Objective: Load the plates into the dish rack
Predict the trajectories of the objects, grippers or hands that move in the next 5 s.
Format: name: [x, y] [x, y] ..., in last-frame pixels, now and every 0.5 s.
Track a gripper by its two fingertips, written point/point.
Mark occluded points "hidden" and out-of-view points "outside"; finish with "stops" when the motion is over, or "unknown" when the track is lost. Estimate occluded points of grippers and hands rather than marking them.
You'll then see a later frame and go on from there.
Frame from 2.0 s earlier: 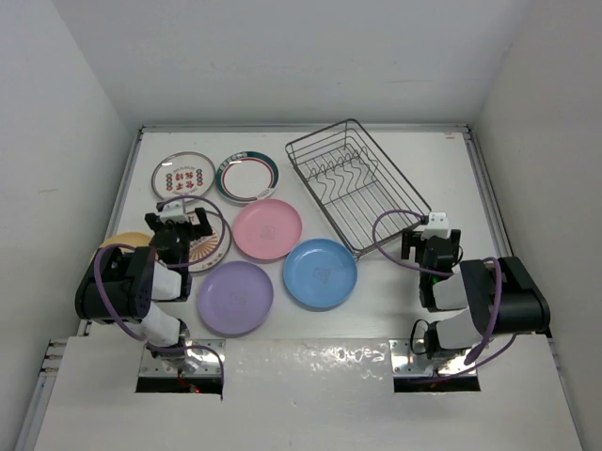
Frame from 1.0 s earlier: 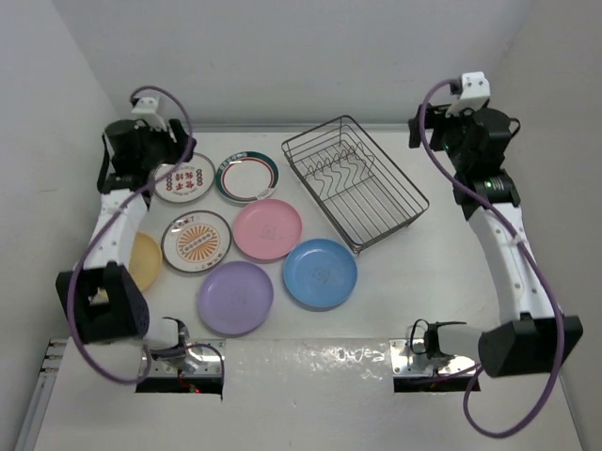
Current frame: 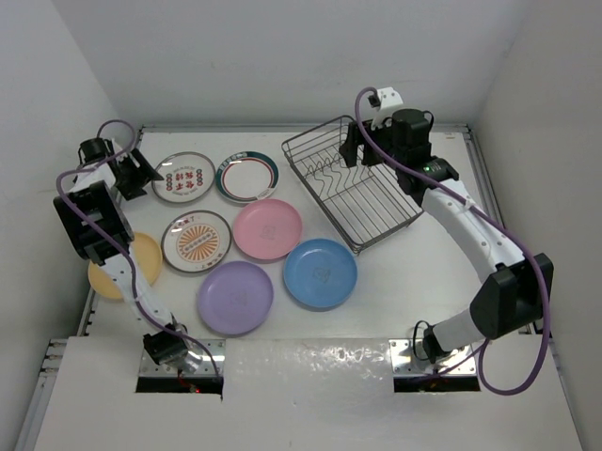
white plate with red characters: [183, 178] [183, 178] [186, 163] [181, 126] [258, 149] [269, 159] [288, 156] [362, 120] [375, 124] [376, 131] [380, 121]
robot's left gripper: [148, 191]/[162, 179] [161, 188]/[166, 182] [162, 175]/[162, 175] [144, 110]/[144, 110] [233, 133]/[233, 133] [243, 137]/[243, 137] [229, 122]/[248, 132] [215, 122]/[239, 129] [212, 131]/[237, 138] [206, 132]/[232, 138] [206, 131]/[232, 138]
robot's right gripper: [342, 147]/[366, 141] [334, 139]/[359, 131] [331, 136]/[356, 127] [309, 143]/[333, 133] [288, 125]/[306, 114] [292, 140]/[294, 138] [312, 135]/[312, 135] [387, 101]/[387, 101] [391, 103]/[391, 103] [389, 109]/[389, 109] [395, 90]/[395, 90]

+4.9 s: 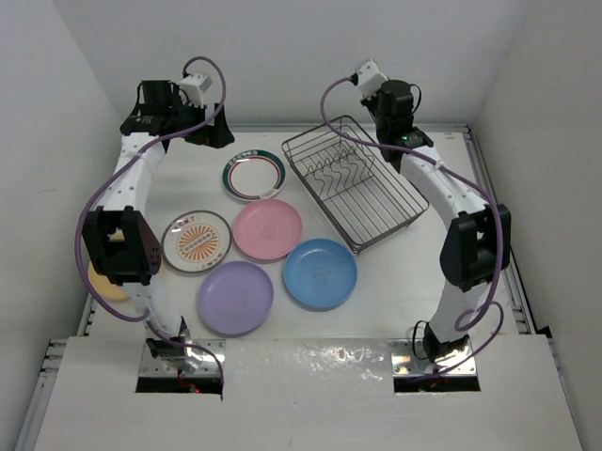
white plate with red characters: [381, 122] [373, 116] [368, 137] [364, 147] stops
white plate with green rim: [254, 175] [254, 175] [254, 175] [254, 175] [254, 175] [254, 175] [254, 175] [256, 174] [222, 141] [265, 158] [265, 169]
robot's left gripper: [206, 131]/[232, 138] [204, 132]/[230, 138] [204, 141]/[229, 146] [203, 142]/[229, 147] [207, 152]/[230, 154] [212, 179]/[232, 176] [225, 185]/[237, 181] [228, 183]/[228, 183] [194, 141]/[194, 141] [236, 139]/[236, 139] [242, 147]/[242, 147]
robot's right gripper: [395, 94]/[395, 94] [387, 99]/[387, 99] [381, 117]/[381, 117] [377, 131]/[377, 131] [369, 144]/[390, 130] [367, 119]/[397, 105] [367, 122]/[399, 109] [365, 123]/[398, 110] [328, 122]/[352, 104] [288, 140]/[306, 119] [290, 147]/[290, 146]

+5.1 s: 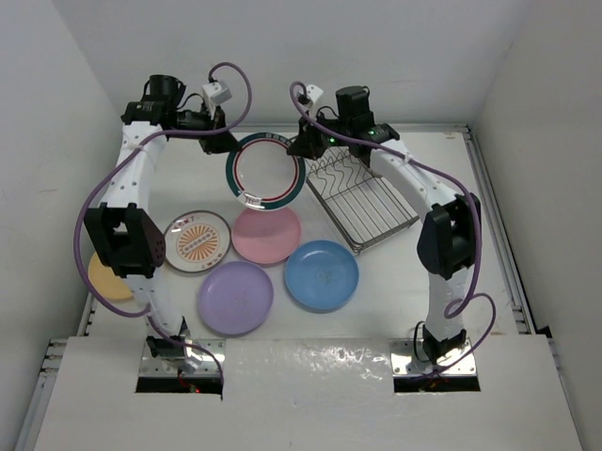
white plate with green rim: [265, 171] [287, 151] [348, 122] [357, 140] [357, 145] [357, 148] [362, 148] stops
robot's left gripper: [242, 147]/[242, 147] [221, 123]/[243, 136] [186, 140]/[215, 142] [186, 138]/[214, 140] [187, 141]/[215, 143] [186, 142]/[215, 145] [187, 142]/[216, 144] [188, 142]/[216, 145] [187, 145]/[215, 145] [180, 164]/[208, 162] [181, 174]/[209, 172]
robot's right gripper: [289, 150]/[289, 150] [307, 136]/[307, 136] [371, 106]/[371, 106] [373, 122]/[373, 122] [369, 130]/[369, 130] [367, 139]/[371, 135] [371, 132]/[378, 126] [365, 133]/[382, 119] [311, 123]/[335, 109] [296, 212]/[311, 205] [298, 222]/[310, 216]

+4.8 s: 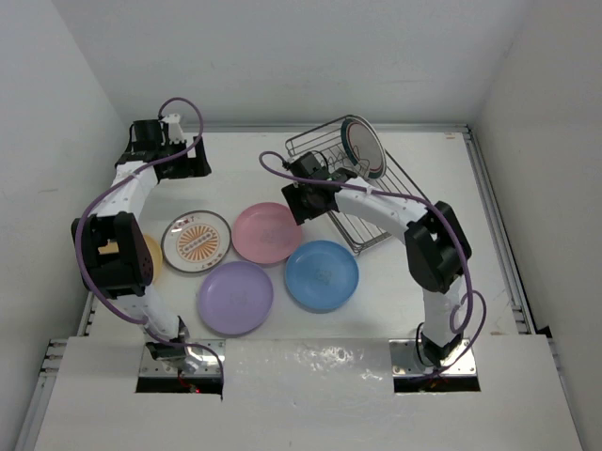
pink plate: [266, 233] [268, 231] [269, 232] [273, 228] [284, 185] [335, 133] [357, 125] [358, 137] [360, 141] [359, 145] [358, 148]
robot's right gripper: [300, 218]/[315, 211] [300, 225]/[310, 221] [302, 218]/[302, 218] [306, 212]/[306, 212] [306, 167]/[306, 167] [356, 111]/[356, 111] [367, 107]/[367, 107] [367, 115]/[367, 115] [365, 119]/[365, 119] [362, 124]/[362, 124] [361, 125]/[361, 125]

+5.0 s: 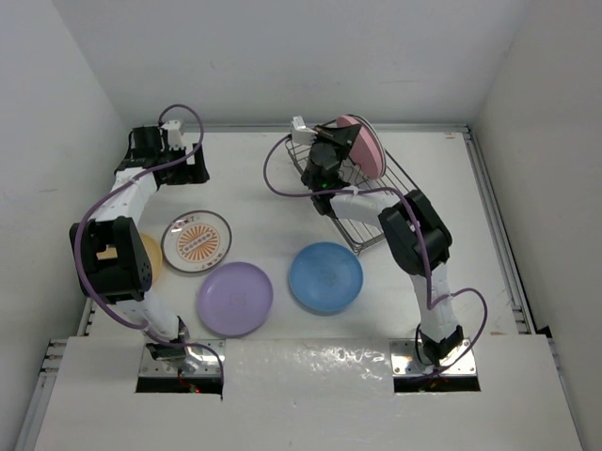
blue plate: [325, 277] [325, 277] [325, 277] [325, 277] [325, 277] [325, 277] [325, 277] [325, 277] [326, 278] [324, 294] [309, 267]
robot's right gripper: [361, 125]/[361, 125] [364, 121]/[364, 121] [362, 137]/[362, 137] [369, 136]/[370, 134] [355, 131]/[360, 123] [299, 166]/[315, 136] [334, 269]/[351, 253] [351, 277]/[369, 272] [353, 283]/[367, 281] [361, 284]/[361, 284] [346, 248]/[346, 248]

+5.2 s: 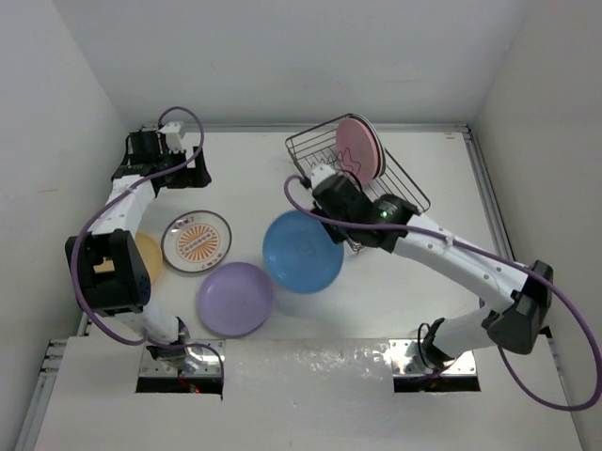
blue plate: [303, 252] [335, 146] [346, 130] [348, 143] [348, 153] [345, 159] [347, 157] stops
robot's left gripper: [180, 178]/[208, 178] [170, 170]/[199, 169] [169, 170]/[198, 170] [168, 170]/[197, 170] [169, 172]/[198, 172] [170, 174]/[199, 174] [170, 175]/[199, 175] [170, 176]/[199, 176] [159, 179]/[189, 177] [158, 187]/[188, 184] [158, 188]/[188, 185]
robot's right gripper: [334, 223]/[334, 223] [361, 106]/[361, 106] [361, 110]/[361, 110] [361, 126]/[361, 126] [356, 138]/[356, 138] [353, 143]/[354, 143] [355, 142]/[359, 137] [347, 144]/[353, 136] [245, 219]/[256, 187] [261, 282]/[270, 264] [263, 278]/[263, 278]

